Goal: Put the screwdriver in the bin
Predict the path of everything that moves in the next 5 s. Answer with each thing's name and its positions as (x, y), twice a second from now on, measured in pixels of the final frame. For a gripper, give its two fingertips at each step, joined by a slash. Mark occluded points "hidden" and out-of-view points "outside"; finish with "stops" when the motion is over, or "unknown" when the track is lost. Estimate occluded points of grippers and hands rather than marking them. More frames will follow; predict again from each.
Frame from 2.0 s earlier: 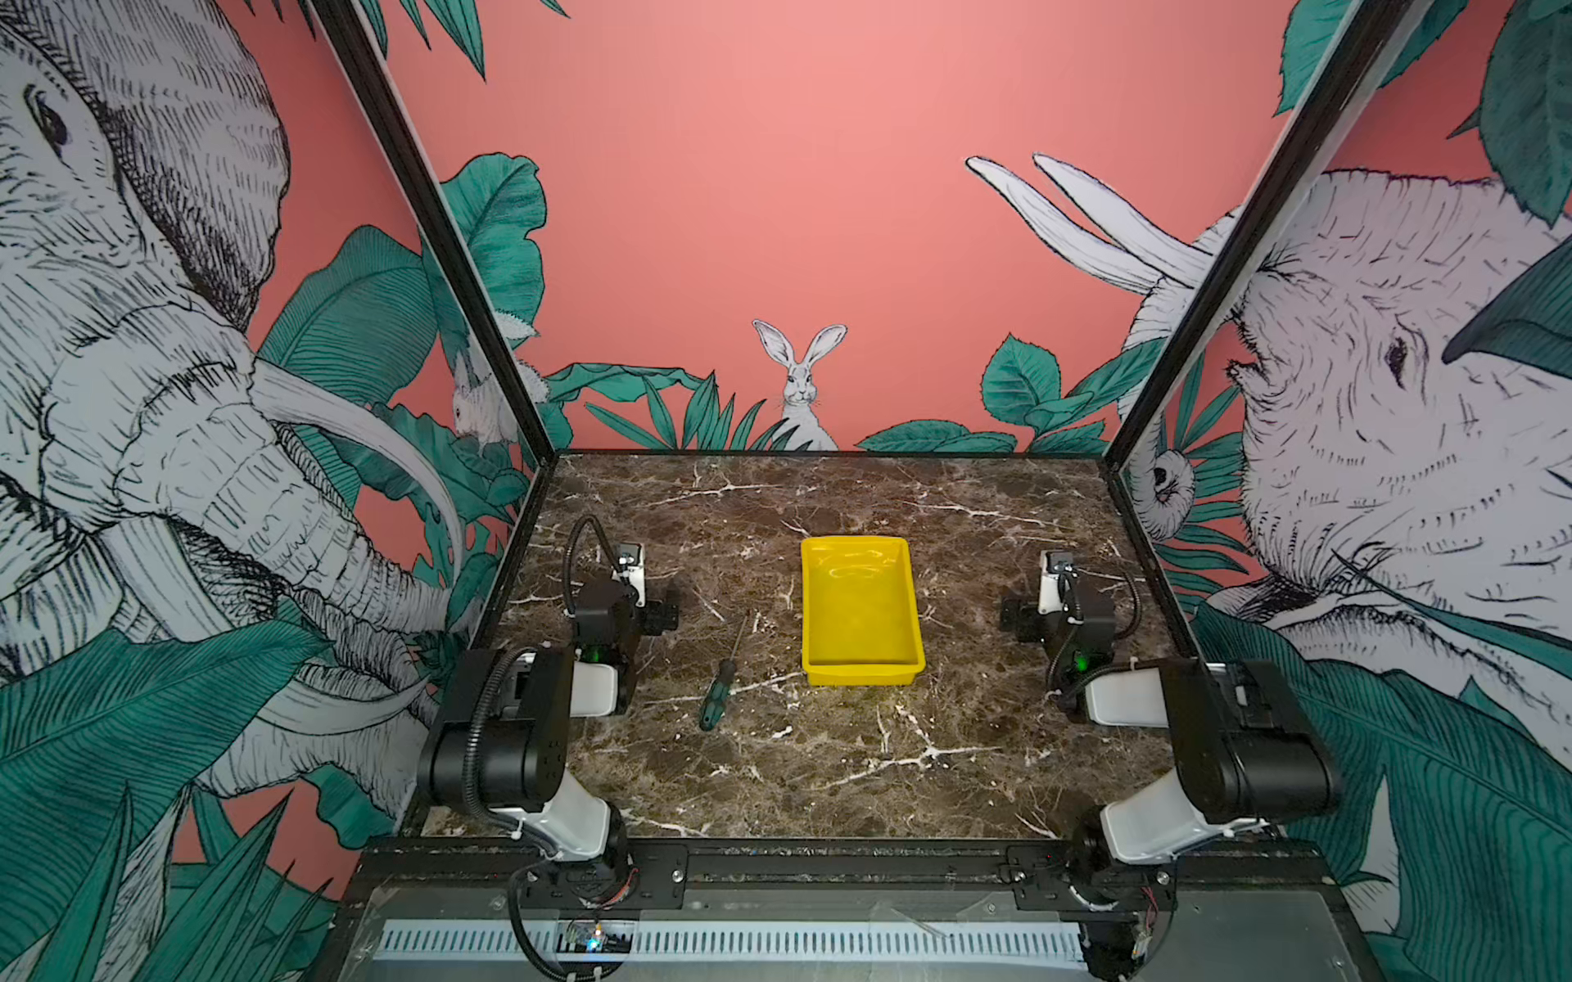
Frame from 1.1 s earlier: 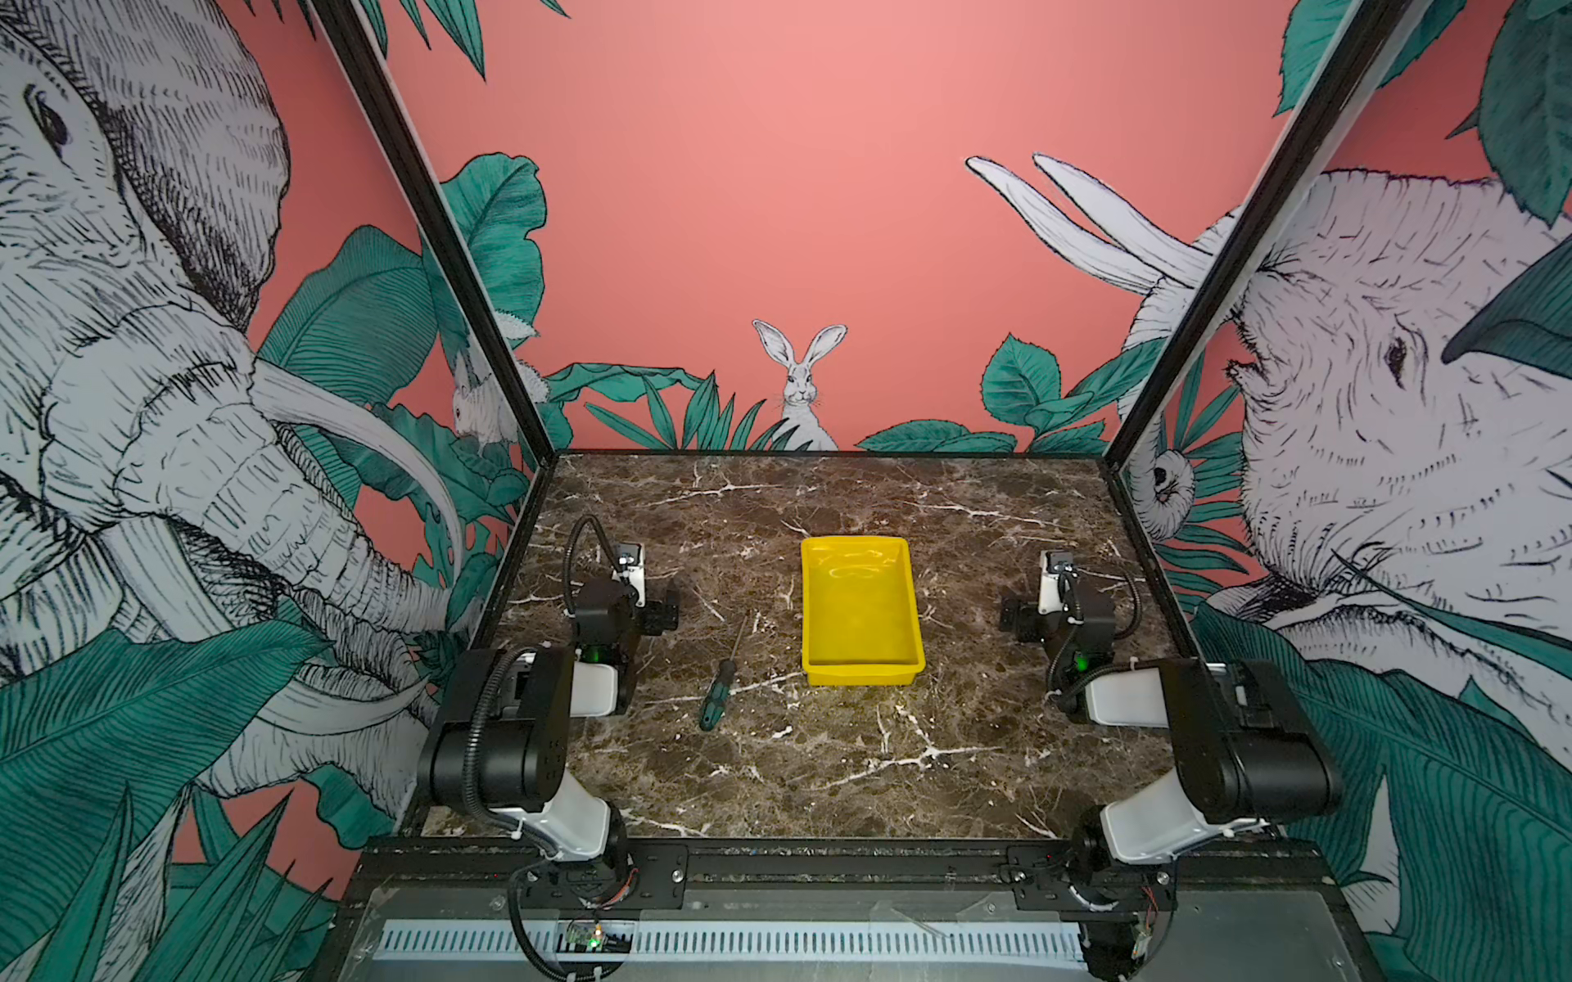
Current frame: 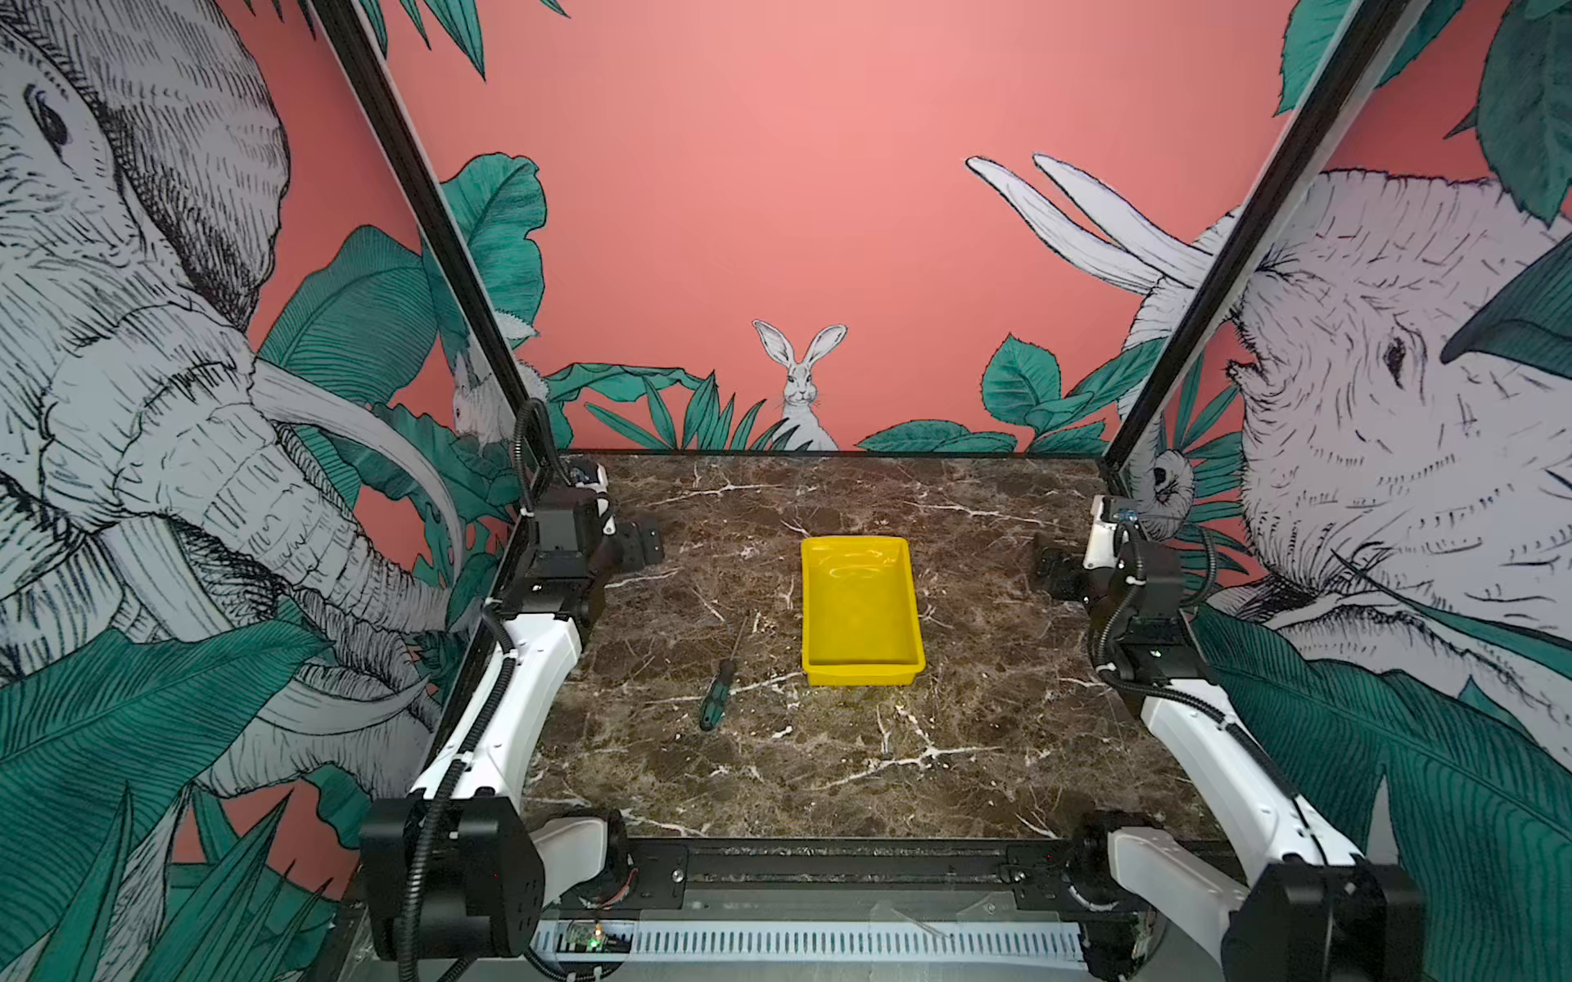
green-handled screwdriver: (725, 675) (725, 675) (725, 675) (725, 675) (725, 675) (725, 675) (789, 581) (858, 600) (858, 611) stops
left gripper: (658, 552)/(658, 533) (732, 680)/(732, 656) (730, 714)/(730, 680) (727, 707)/(711, 689) (729, 702)/(710, 692) (727, 698)/(712, 690) (787, 605)/(772, 598) (855, 624)/(841, 615) (855, 636)/(841, 626) stops
right gripper: (1034, 574)/(1034, 552) (1012, 626)/(1012, 604) (1000, 641)/(1000, 619) (997, 645)/(997, 623) stops

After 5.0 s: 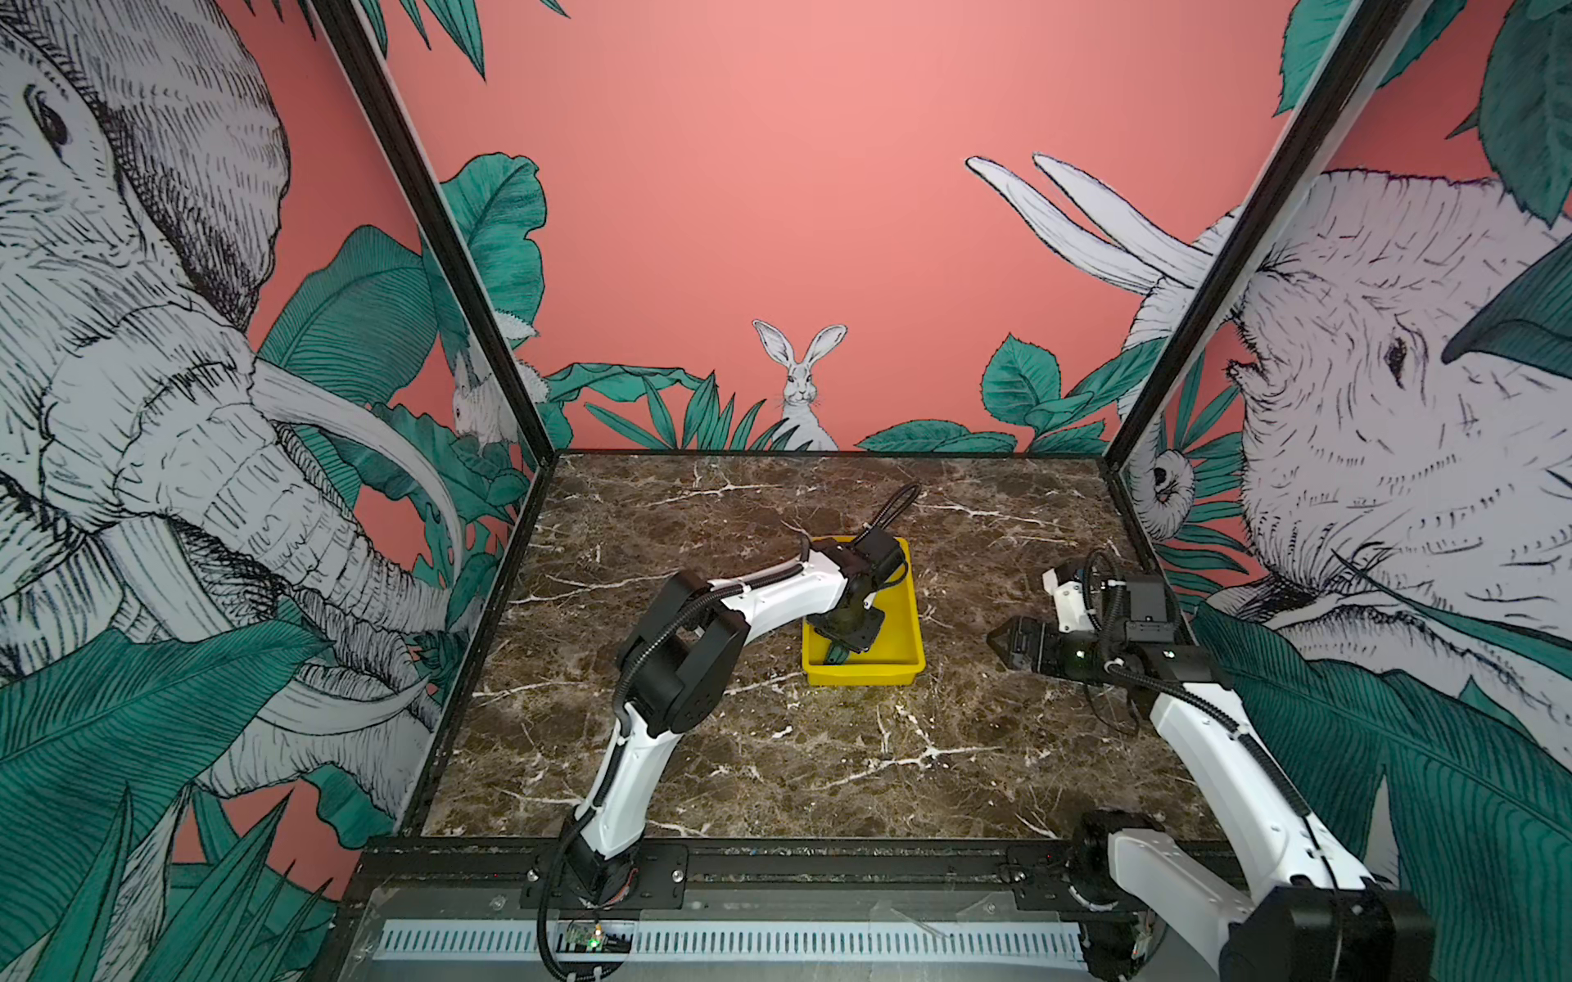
left gripper: (855, 646)/(835, 631) (882, 633)/(857, 616) (826, 568)/(826, 543) (749, 576)/(753, 550) (692, 597)/(694, 573) (674, 612)/(674, 590) stops
right gripper: (990, 648)/(992, 631) (990, 648)/(992, 631) (1009, 627)/(1010, 606) (1018, 613)/(1018, 591) (1034, 622)/(1034, 599) (1032, 622)/(1032, 600) (1026, 619)/(1026, 597) (1019, 620)/(1019, 598) (1007, 633)/(1007, 614) (1010, 616)/(1010, 597) (1007, 616)/(1007, 597)

